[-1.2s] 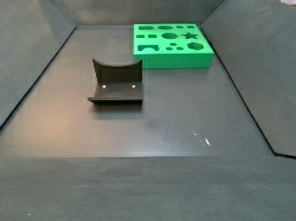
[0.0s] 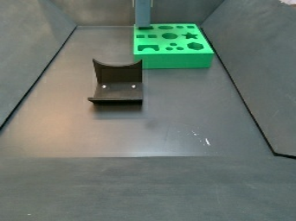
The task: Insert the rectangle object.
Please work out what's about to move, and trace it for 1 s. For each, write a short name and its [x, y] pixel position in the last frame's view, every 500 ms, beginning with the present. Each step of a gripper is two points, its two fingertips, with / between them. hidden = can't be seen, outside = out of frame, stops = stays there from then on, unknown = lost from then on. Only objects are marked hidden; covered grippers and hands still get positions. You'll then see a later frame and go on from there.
blue rectangular block: [142, 10] [144, 13] [146, 17]
robot gripper: [134, 7]/[152, 7] [135, 10]/[153, 10] [138, 13]/[156, 13]

